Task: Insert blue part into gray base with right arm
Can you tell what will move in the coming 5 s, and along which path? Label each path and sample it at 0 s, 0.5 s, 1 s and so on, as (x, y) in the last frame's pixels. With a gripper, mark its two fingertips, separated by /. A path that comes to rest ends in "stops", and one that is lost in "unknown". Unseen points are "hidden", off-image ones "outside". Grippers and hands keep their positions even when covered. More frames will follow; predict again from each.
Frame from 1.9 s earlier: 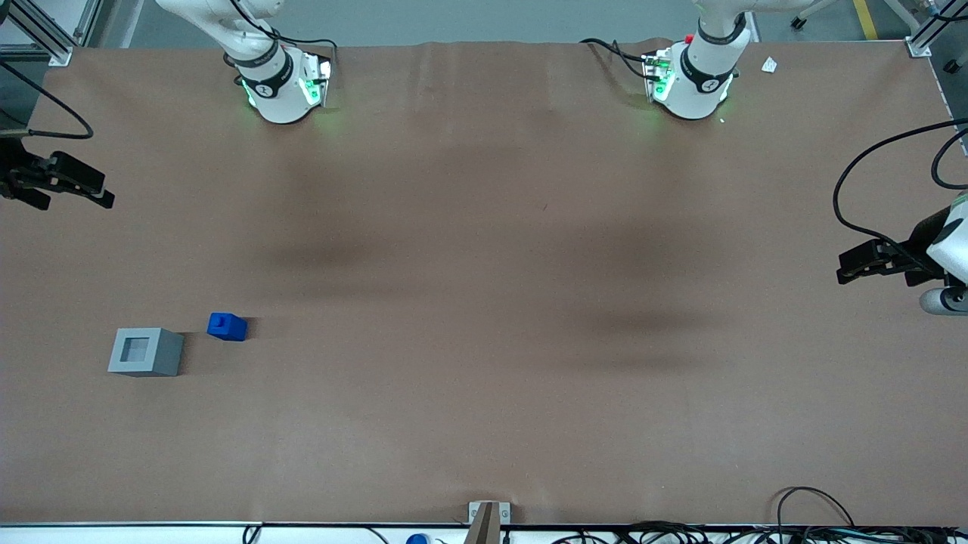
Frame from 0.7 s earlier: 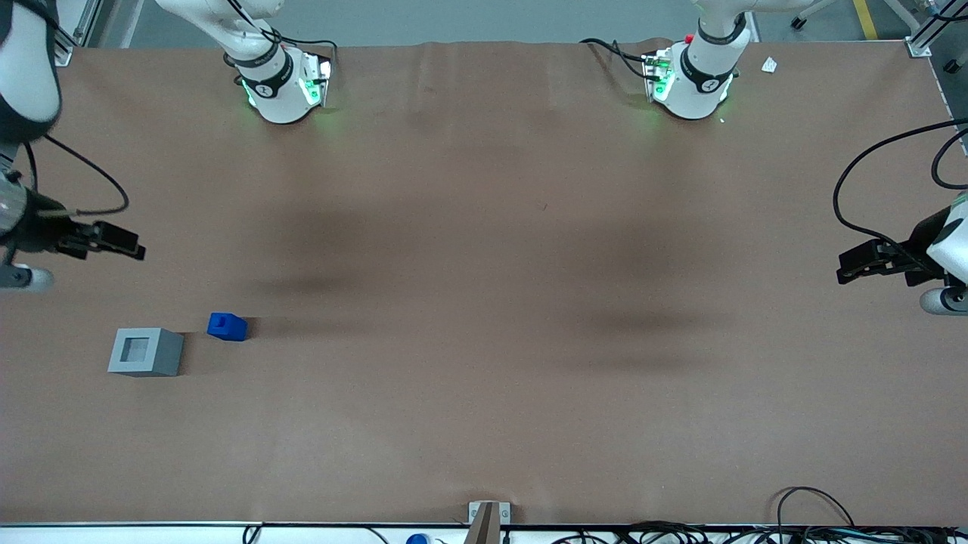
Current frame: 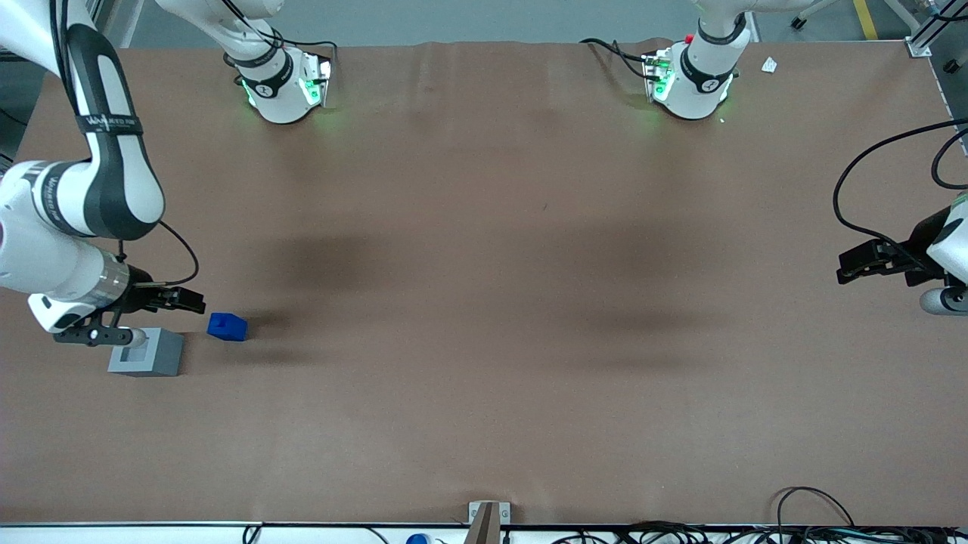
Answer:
blue block part: (227, 326) (227, 326) (227, 326) (227, 326) (226, 326) (225, 326) (215, 328) (178, 330) (145, 331) (123, 339) (121, 340)
gripper: (161, 308)/(203, 309) (179, 320)/(219, 320) (197, 328)/(233, 329) (202, 328)/(236, 329) (207, 325)/(239, 326) (214, 326)/(235, 326) (207, 328)/(228, 329) (160, 328)/(182, 330) (130, 329)/(153, 331) (107, 338)/(130, 339) (107, 339)/(130, 340)

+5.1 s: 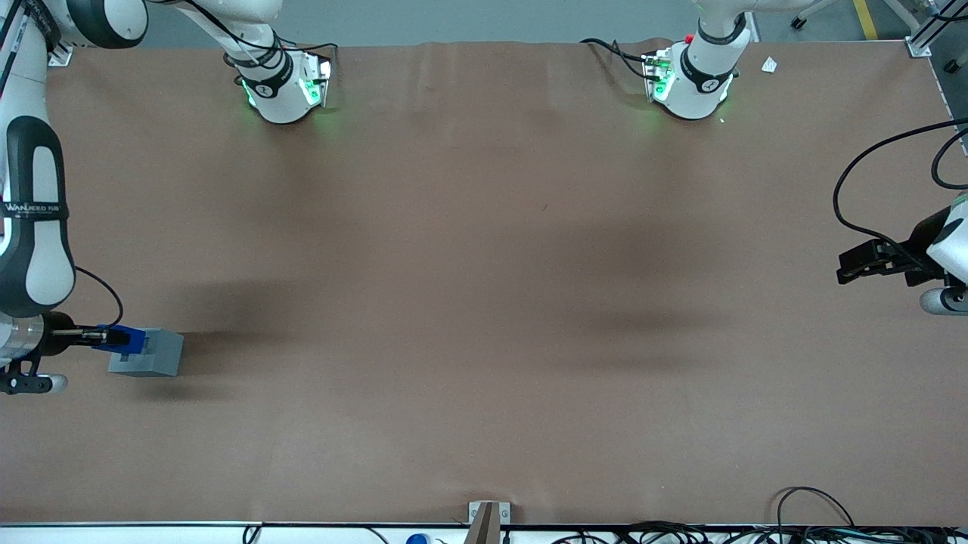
gripper: (108, 339)/(130, 339) (109, 343)/(132, 343) (110, 345)/(133, 345) (111, 346)/(133, 346) (111, 346)/(134, 346) (109, 346)/(132, 345) (111, 346)/(134, 345) (114, 345)/(140, 345) (101, 351)/(143, 349) (97, 317)/(144, 316) (127, 272)/(178, 273)

